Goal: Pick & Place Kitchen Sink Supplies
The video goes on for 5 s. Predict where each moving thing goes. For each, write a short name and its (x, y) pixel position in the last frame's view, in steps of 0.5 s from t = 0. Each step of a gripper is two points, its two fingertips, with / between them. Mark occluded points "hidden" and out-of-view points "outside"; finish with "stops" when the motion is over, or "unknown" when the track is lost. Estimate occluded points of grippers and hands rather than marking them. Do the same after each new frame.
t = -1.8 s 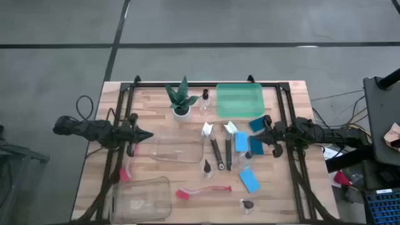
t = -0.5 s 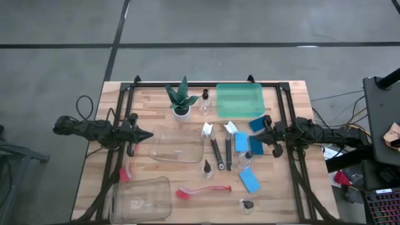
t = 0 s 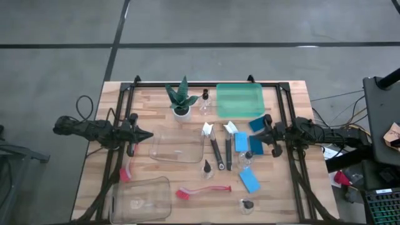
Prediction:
clear pump bottle: (246, 159) (246, 159) (246, 159) (246, 159) (246, 159) (246, 159) (246, 159) (245, 159) (245, 158) (242, 149) (241, 132)
robot's right gripper: (252, 137)/(252, 137) (253, 137)/(253, 137) (260, 142)/(259, 140) (266, 150)/(260, 141) (262, 155)/(256, 146) (256, 159)/(251, 149) (252, 161)/(247, 149) (247, 161)/(242, 150) (245, 158)/(242, 151) (242, 151)/(240, 145) (241, 122)/(243, 117)

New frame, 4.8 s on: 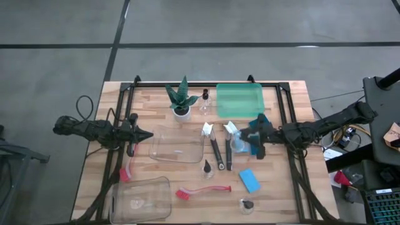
clear pump bottle: (240, 141) (243, 120) (247, 98) (251, 90) (250, 90) (250, 92) (250, 94) stops
robot's right gripper: (239, 136)/(240, 130) (247, 106)/(251, 102) (249, 85)/(254, 83) (251, 75)/(256, 74) (250, 77)/(255, 76) (249, 78)/(255, 77) (248, 81)/(257, 80) (246, 86)/(256, 83) (246, 95)/(256, 90) (243, 120)/(246, 111) (258, 153)/(249, 142)

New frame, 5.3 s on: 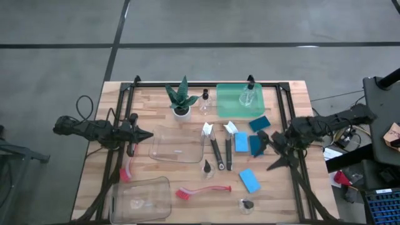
clear pump bottle: (247, 206) (247, 206) (247, 206) (247, 206) (247, 206) (247, 206) (246, 203) (246, 187) (247, 152) (251, 122) (256, 105)
robot's right gripper: (266, 171)/(254, 159) (263, 191)/(252, 177) (258, 208)/(247, 193) (253, 214)/(243, 199) (246, 215)/(237, 199) (245, 212)/(239, 201) (244, 209)/(240, 203) (242, 195)/(240, 188) (248, 143)/(250, 137) (253, 107)/(257, 103) (255, 92)/(260, 90)

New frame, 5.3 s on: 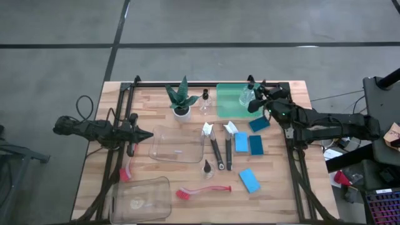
robot's right gripper: (254, 89)/(259, 87) (253, 87)/(258, 86) (253, 89)/(258, 88) (255, 93)/(260, 92) (251, 96)/(258, 95) (247, 100)/(257, 97) (245, 107)/(255, 101) (241, 121)/(247, 112) (239, 141)/(240, 129) (228, 159)/(227, 146) (214, 175)/(211, 160)

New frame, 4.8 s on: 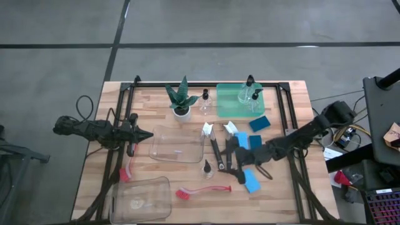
clear pump bottle: (208, 170) (208, 170) (208, 170) (210, 169) (212, 168) (215, 163) (222, 134) (226, 114) (228, 99) (229, 90) (227, 92)
robot's right gripper: (218, 170)/(216, 155) (209, 178)/(207, 163) (205, 176)/(205, 163) (204, 172)/(204, 164) (205, 171)/(205, 165) (214, 163)/(214, 157) (224, 128)/(227, 122) (225, 101)/(230, 98) (225, 87)/(230, 85) (227, 80)/(232, 79) (225, 82)/(231, 81)

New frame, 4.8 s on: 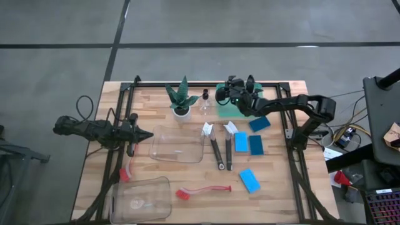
robot's right gripper: (226, 82)/(231, 81) (225, 82)/(232, 81) (220, 88)/(230, 85) (219, 97)/(229, 92) (214, 107)/(222, 100) (205, 111)/(212, 101) (203, 106)/(210, 98) (203, 100)/(209, 92) (197, 100)/(204, 93) (200, 97)/(203, 94) (203, 95)/(207, 91)

